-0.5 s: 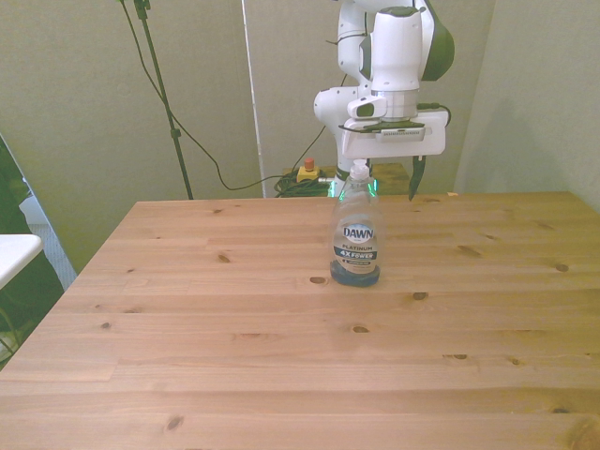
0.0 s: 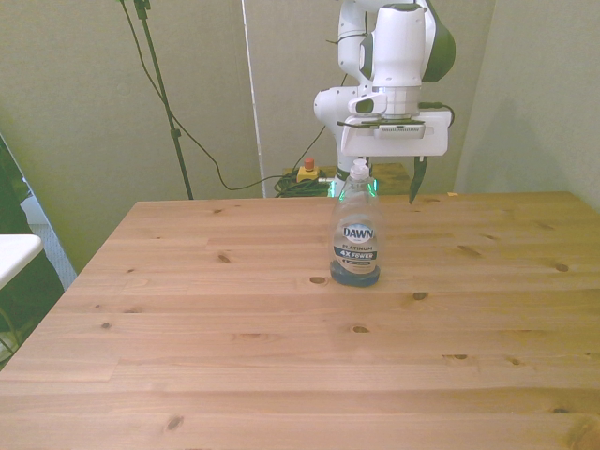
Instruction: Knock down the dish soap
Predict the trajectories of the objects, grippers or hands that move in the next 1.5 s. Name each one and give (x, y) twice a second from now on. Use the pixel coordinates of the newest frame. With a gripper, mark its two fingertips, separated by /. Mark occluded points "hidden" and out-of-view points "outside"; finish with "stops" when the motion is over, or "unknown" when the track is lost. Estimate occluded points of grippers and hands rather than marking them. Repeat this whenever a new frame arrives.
Dawn dish soap bottle: (356, 232) (356, 232) (356, 232) (352, 268)
robot gripper: (365, 203)/(411, 203) (354, 206)/(391, 209) (342, 212)/(371, 217) (345, 243)/(349, 244)

